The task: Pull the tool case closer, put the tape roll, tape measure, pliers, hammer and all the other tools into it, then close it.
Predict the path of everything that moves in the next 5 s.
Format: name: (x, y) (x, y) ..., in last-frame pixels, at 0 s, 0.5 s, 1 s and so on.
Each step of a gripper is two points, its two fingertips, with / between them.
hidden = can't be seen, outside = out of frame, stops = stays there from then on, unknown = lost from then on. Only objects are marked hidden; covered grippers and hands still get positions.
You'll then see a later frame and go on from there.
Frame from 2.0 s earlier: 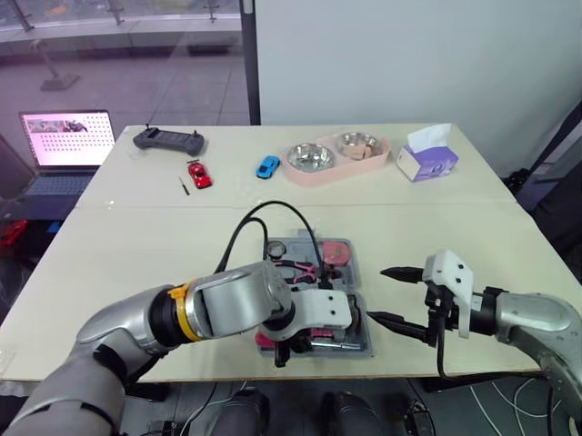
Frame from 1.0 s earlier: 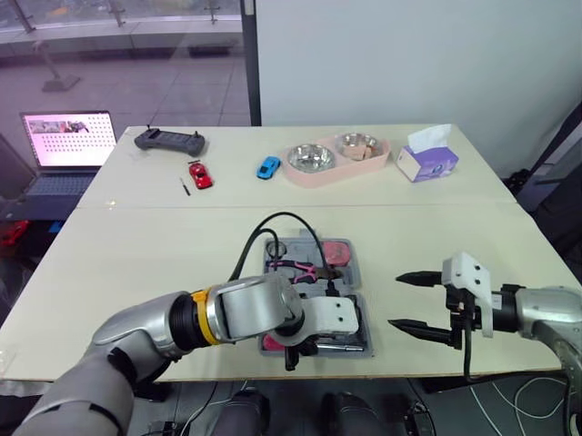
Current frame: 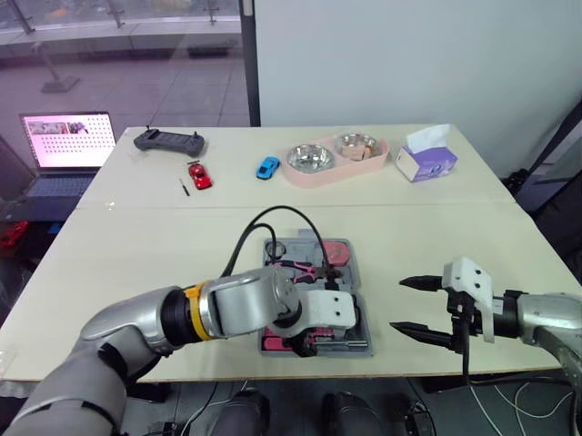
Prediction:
grey tool case: (314, 298) (314, 298) (314, 298) (314, 298) (314, 298) (314, 298) (311, 302) (308, 306) (309, 310) stops
pink-handled hammer: (315, 316) (315, 316) (315, 316) (315, 316) (315, 316) (315, 316) (311, 320) (308, 324) (310, 328) (311, 332) (311, 332)
pink-handled screwdriver: (310, 344) (310, 344) (310, 344) (310, 344) (310, 344) (310, 344) (307, 349) (305, 354) (306, 359) (307, 363) (307, 364)
pink and black pliers: (304, 272) (304, 272) (304, 272) (304, 272) (304, 272) (301, 272) (299, 276) (297, 280) (298, 283) stops
pink tape measure: (336, 253) (336, 253) (336, 253) (336, 253) (336, 253) (333, 253) (332, 257) (331, 260) stops
black tape roll: (276, 250) (276, 250) (276, 250) (276, 250) (276, 250) (274, 250) (272, 253) (270, 256) (270, 259) stops
left gripper: (316, 328)/(315, 334) (312, 332)/(310, 336) (316, 332)/(314, 336) (316, 344)/(315, 348) (315, 340)/(313, 343) (249, 292)/(248, 295) (256, 293)/(256, 296) (264, 294)/(263, 297) (255, 298)/(254, 300) (246, 301)/(245, 304) (268, 329)/(267, 332)
right gripper: (398, 282)/(389, 323) (397, 278)/(386, 319) (401, 276)/(388, 317) (403, 280)/(390, 320) (402, 280)/(390, 320) (387, 287)/(385, 292) (368, 289)/(366, 294) (350, 291)/(348, 296) (356, 291)/(355, 295) (363, 291)/(361, 294) (357, 288)/(356, 291)

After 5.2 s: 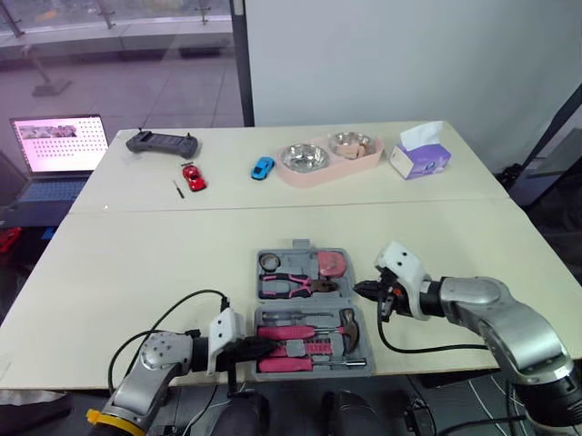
grey tool case: (310, 314) (308, 314) (304, 314) (303, 313) (302, 310) (301, 312) (302, 322) (303, 332) (305, 340) stops
black tape roll: (269, 263) (267, 263) (263, 265) (260, 263) (258, 258) (257, 258) hidden hidden hidden hidden hidden
left gripper: (279, 342)/(278, 346) (283, 342)/(282, 346) (279, 341)/(278, 343) (276, 341)/(275, 343) (276, 341)/(275, 343) (270, 339)/(270, 342) (245, 330)/(244, 332) (220, 321)/(219, 323) (201, 312)/(200, 315) (198, 303)/(197, 306) (192, 300)/(191, 303)
right gripper: (354, 286)/(353, 289) (343, 275)/(343, 278) (321, 263)/(321, 266) (314, 256)/(315, 259) (318, 253)/(319, 256) (324, 264)/(325, 269) (332, 283)/(334, 299) (340, 301)/(342, 329) (357, 307)/(358, 346) (414, 277)/(404, 318) (439, 294)/(429, 336)

